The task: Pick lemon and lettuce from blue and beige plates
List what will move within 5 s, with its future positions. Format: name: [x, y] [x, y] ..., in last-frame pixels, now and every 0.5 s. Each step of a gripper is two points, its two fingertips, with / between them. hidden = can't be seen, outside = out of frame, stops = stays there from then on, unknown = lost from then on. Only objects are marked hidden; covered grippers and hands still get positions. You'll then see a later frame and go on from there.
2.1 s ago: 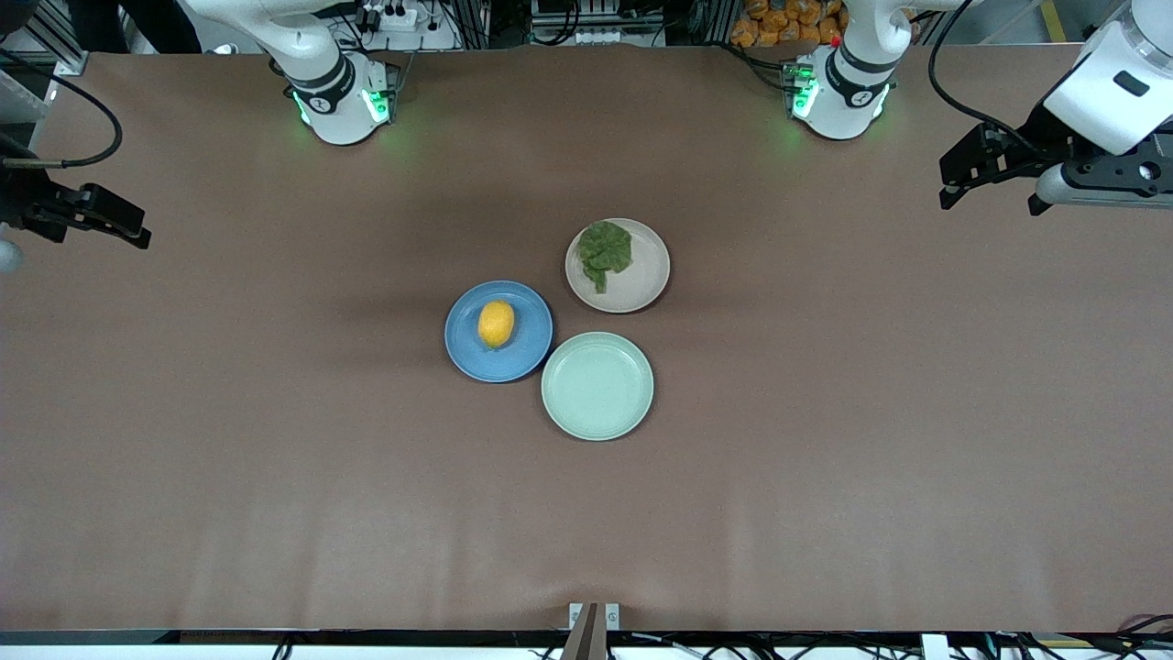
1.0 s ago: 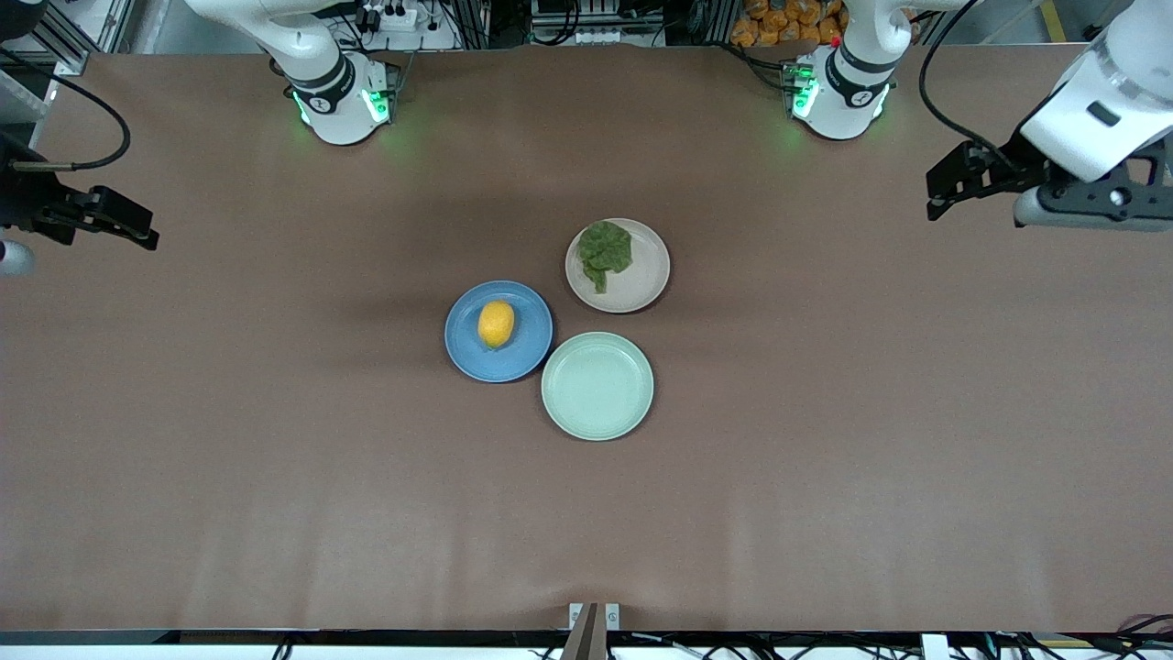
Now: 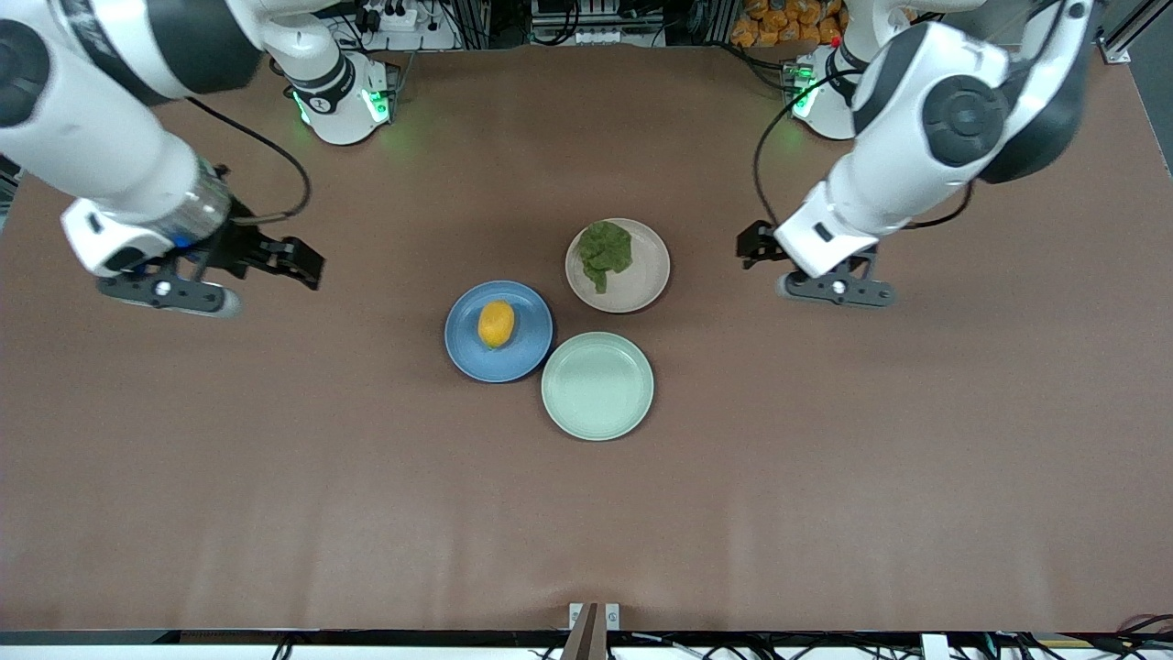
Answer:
yellow lemon: [497, 325] [497, 325] [497, 325] [497, 325] [497, 325] [497, 325] [496, 325] [494, 325] [489, 327] [474, 328] [410, 330]
robot's left gripper: [747, 265]/[808, 272] [663, 264]/[717, 265] [613, 262]/[662, 257] [594, 257]/[641, 254] [588, 259]/[633, 256] [584, 258]/[629, 255] [583, 260]/[626, 256] [582, 263]/[609, 259] [591, 273]/[594, 273] [593, 281]/[595, 281] [602, 269]/[605, 269]
robot's right gripper: [248, 272]/[315, 282] [341, 293]/[400, 307] [400, 314]/[453, 327] [437, 320]/[487, 330] [456, 325]/[504, 335] [465, 319]/[511, 330] [470, 321]/[514, 333] [477, 322]/[515, 332] [484, 326]/[512, 333] [460, 326]/[490, 334] [400, 322]/[433, 329]

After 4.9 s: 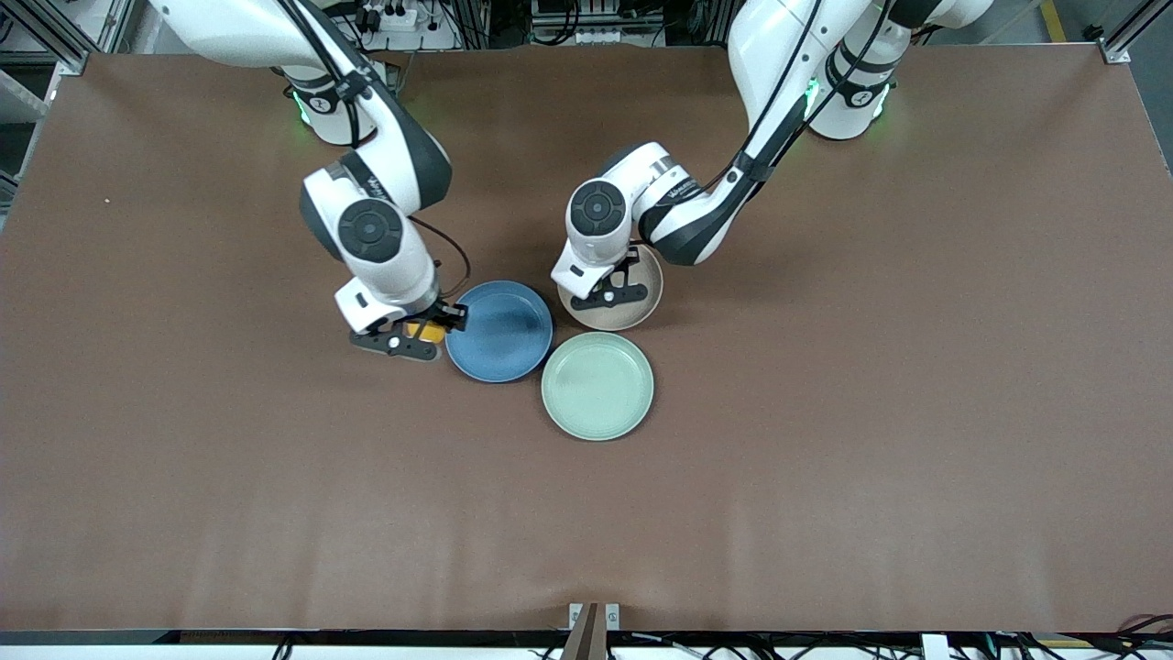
yellow lemon: [429, 328] [345, 336] [314, 338] [284, 341] [267, 343] [290, 345] [302, 346] stops
green lettuce leaf: hidden hidden hidden hidden [827, 371] [849, 381] [843, 385] hidden hidden [841, 385] [841, 385]
robot's left gripper: [600, 272]/[602, 271] [624, 280]/[626, 279] [677, 317]/[679, 316] [751, 352]/[753, 351] [819, 374]/[821, 373] [842, 382]/[853, 382] [824, 385]/[872, 385] [789, 383]/[843, 382] [807, 355]/[862, 355] [860, 320]/[919, 318] [890, 309]/[956, 306]
robot's right gripper: [416, 320]/[449, 327] [328, 326]/[363, 329] [264, 332]/[300, 330] [230, 335]/[265, 331] [255, 343]/[288, 339] [280, 348]/[311, 344] [288, 350]/[319, 347] [284, 350]/[330, 346] [265, 345]/[313, 340] [219, 346]/[273, 341] [169, 344]/[228, 340]

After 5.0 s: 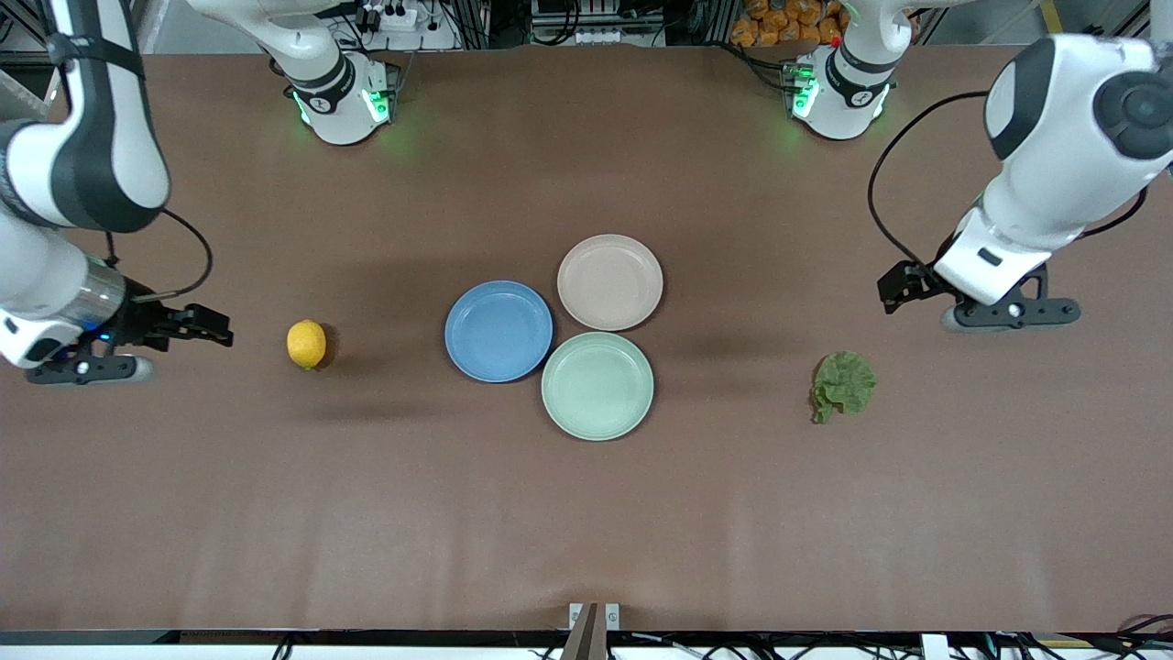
robot's left gripper: [889, 310]/[955, 307] [916, 266]/[988, 263] [920, 252]/[994, 250] [928, 251]/[1003, 248] stops
robot's right gripper: [171, 345]/[229, 340] [106, 331]/[171, 326] [69, 311]/[143, 306] [52, 282]/[129, 276] [43, 273]/[122, 271] [60, 280]/[138, 280] [85, 269]/[160, 269] stops

